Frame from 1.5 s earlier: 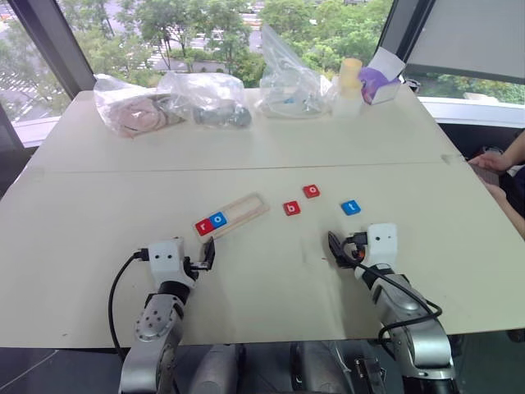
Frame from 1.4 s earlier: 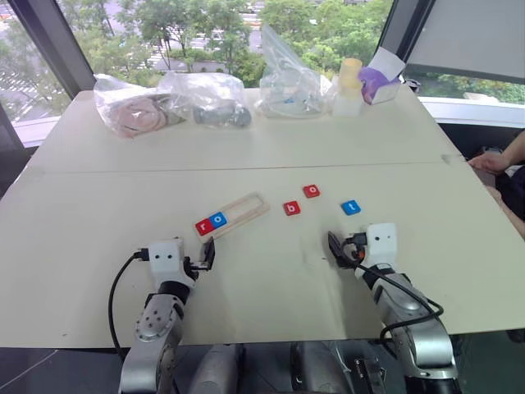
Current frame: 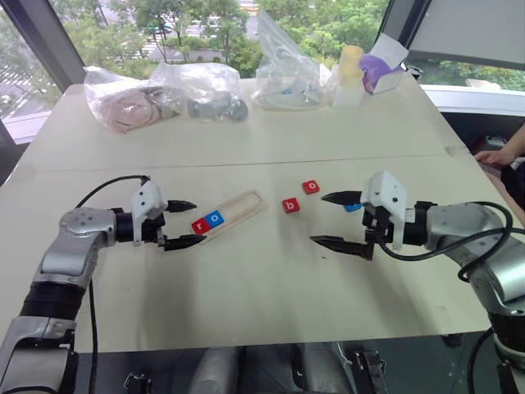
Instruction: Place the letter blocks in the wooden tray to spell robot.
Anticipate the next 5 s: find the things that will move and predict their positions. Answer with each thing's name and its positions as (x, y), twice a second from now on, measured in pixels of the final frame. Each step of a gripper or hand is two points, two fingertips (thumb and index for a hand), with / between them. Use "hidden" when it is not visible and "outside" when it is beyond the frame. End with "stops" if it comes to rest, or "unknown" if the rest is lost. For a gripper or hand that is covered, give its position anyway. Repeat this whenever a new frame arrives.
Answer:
wooden tray: (229, 216) (230, 215) (231, 214) (238, 224) (248, 242) (259, 259) (257, 263) stops
red letter r block: (200, 226) (202, 224) (204, 223) (210, 231) (221, 244) (231, 258) (229, 262) stops
blue letter o block: (214, 218) (216, 217) (218, 216) (227, 225) (241, 240) (256, 255) (255, 259) stops
red letter b block: (290, 205) (291, 205) (292, 204) (292, 204) (292, 204) (291, 204) (286, 204) (284, 203) (282, 203) (280, 203) (286, 205)
left gripper: (198, 206)/(207, 237) (199, 209)/(210, 238) (204, 209)/(217, 237) (212, 218)/(222, 246) (222, 230)/(229, 263) (232, 243)/(236, 279) (216, 235)/(224, 273) (202, 224)/(214, 260) (202, 219)/(216, 254) (204, 216)/(220, 250) (206, 219)/(222, 252)
right gripper: (321, 198)/(309, 237) (317, 202)/(306, 242) (315, 206)/(303, 247) (314, 206)/(301, 246) (313, 202)/(299, 241) (312, 199)/(297, 236) (300, 189)/(281, 217) (289, 191)/(273, 215) (281, 193)/(267, 215) (277, 190)/(264, 209) (284, 196)/(273, 210)
human hand: (484, 160)/(474, 157) (484, 163)/(474, 158) (484, 165)/(474, 160) (483, 165)/(473, 160) (481, 164)/(471, 159) (479, 163)/(470, 159) (474, 159)/(464, 155) stops

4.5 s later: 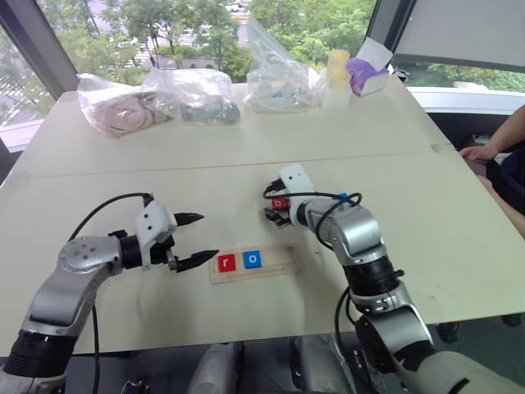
red letter b block: (280, 203) (286, 205) (295, 209) (336, 243) (338, 253) (336, 251) (333, 251) (299, 251) (274, 255) stops
left gripper: (204, 216)/(220, 250) (206, 219)/(222, 252) (208, 216)/(226, 249) (213, 214)/(228, 248) (216, 213)/(231, 246) (216, 212)/(231, 245) (216, 213)/(231, 247) (217, 216)/(232, 251) stops
right gripper: (277, 190)/(264, 209) (284, 196)/(273, 210) (296, 203)/(288, 213) (340, 226)/(326, 240) (354, 213)/(328, 234) (337, 238)/(341, 277) (331, 243)/(331, 261) (297, 241)/(298, 260) (273, 245)/(274, 264) (271, 246)/(273, 269) (272, 235)/(275, 273)

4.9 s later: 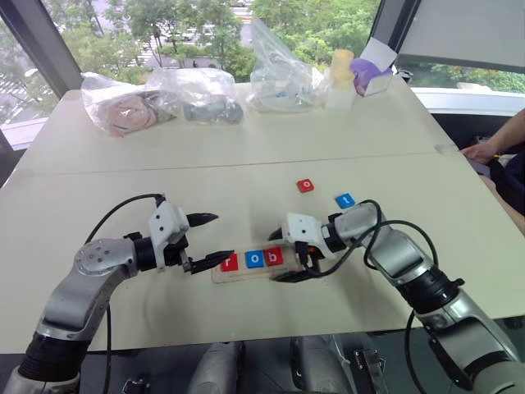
blue letter o block: (254, 259) (254, 259) (248, 260) (243, 261) stops
red letter b block: (273, 257) (274, 257) (267, 258) (260, 259) stops
red letter o block: (305, 185) (305, 185) (305, 185) (305, 185) (305, 185) (305, 185) (304, 184) (325, 220) (340, 239) stops
left gripper: (219, 217)/(235, 251) (221, 216)/(237, 250) (221, 216)/(237, 250) (221, 216)/(237, 250) (221, 215)/(237, 250) (222, 214)/(239, 248) (222, 214)/(238, 248) (228, 216)/(245, 251) (233, 213)/(250, 248) stops
right gripper: (267, 240)/(272, 279) (289, 216)/(288, 251) (279, 221)/(279, 256) (270, 225)/(269, 261) (275, 212)/(270, 245) (297, 177)/(283, 200) (305, 176)/(295, 187) (325, 213)/(317, 224) (340, 230)/(334, 247) (341, 228)/(338, 257) (336, 230)/(337, 263)

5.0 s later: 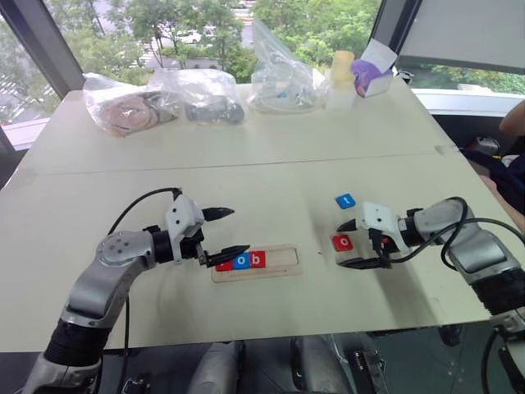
red letter o block: (342, 242) (323, 243) (272, 256) stops
blue letter t block: (345, 201) (344, 200) (345, 201) (345, 201) (345, 201) (345, 201) (346, 201) (345, 205) (352, 222) (354, 250) (353, 250)
left gripper: (235, 211)/(250, 245) (235, 211)/(250, 245) (235, 217)/(249, 254) (235, 223)/(245, 263) (235, 227)/(244, 266) (235, 221)/(245, 259) (236, 218)/(247, 257) (237, 215)/(249, 252) (239, 213)/(252, 250) stops
right gripper: (336, 230)/(337, 263) (323, 234)/(323, 253) (272, 246)/(271, 266) (272, 246)/(270, 266) (276, 248)/(274, 267) (271, 238)/(273, 276) (339, 174)/(320, 195) (348, 193)/(333, 206) (352, 216)/(340, 224) (361, 234)/(325, 247) (355, 231)/(347, 263)
human hand: outside outside outside outside outside outside outside outside (493, 173)/(468, 160) (478, 169)/(463, 161) (476, 162)/(465, 158)

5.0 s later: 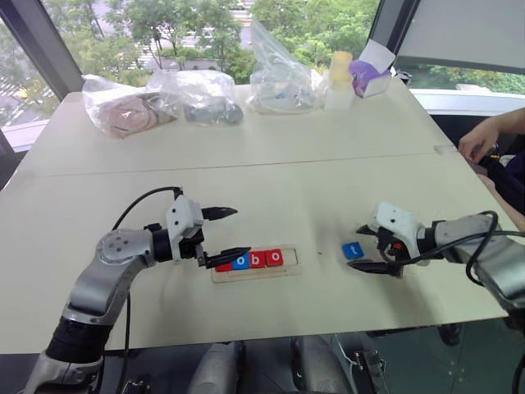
blue letter t block: (353, 250) (352, 248) (308, 249) (294, 255) (290, 256) (288, 258) (288, 258) stops
right gripper: (355, 231)/(347, 263) (352, 233)/(352, 258) (310, 240)/(310, 259) (295, 245)/(294, 265) (291, 247)/(291, 266) (288, 244)/(289, 272) (293, 231)/(294, 269) (299, 220)/(298, 254) (299, 219)/(297, 253) (306, 219)/(305, 255) (307, 226)/(306, 262)
human hand: (476, 162)/(465, 158) (486, 167)/(474, 163) (487, 167)/(474, 163) (486, 166)/(474, 163) (482, 164)/(471, 161) stops

